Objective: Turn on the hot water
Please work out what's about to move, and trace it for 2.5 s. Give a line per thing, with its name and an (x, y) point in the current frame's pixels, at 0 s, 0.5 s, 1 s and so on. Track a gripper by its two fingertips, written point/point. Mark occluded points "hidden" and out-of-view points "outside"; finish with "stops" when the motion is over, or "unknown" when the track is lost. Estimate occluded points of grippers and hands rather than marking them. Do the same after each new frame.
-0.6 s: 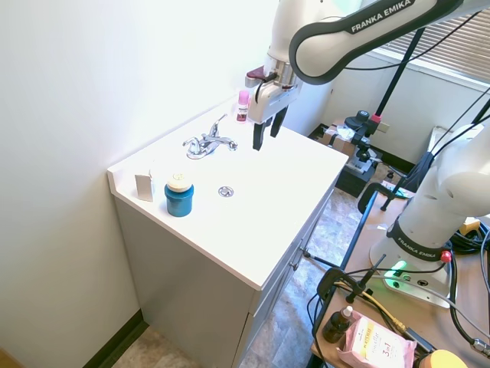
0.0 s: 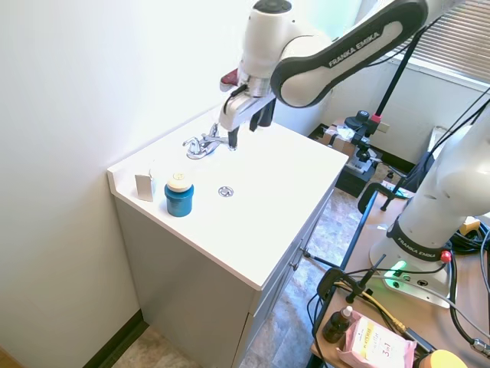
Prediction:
robot gripper: (233, 147)/(252, 131) (199, 136)/(220, 121) (184, 140)/(204, 124) (186, 145)/(206, 129) (200, 150)/(220, 137) (211, 151)/(232, 137)

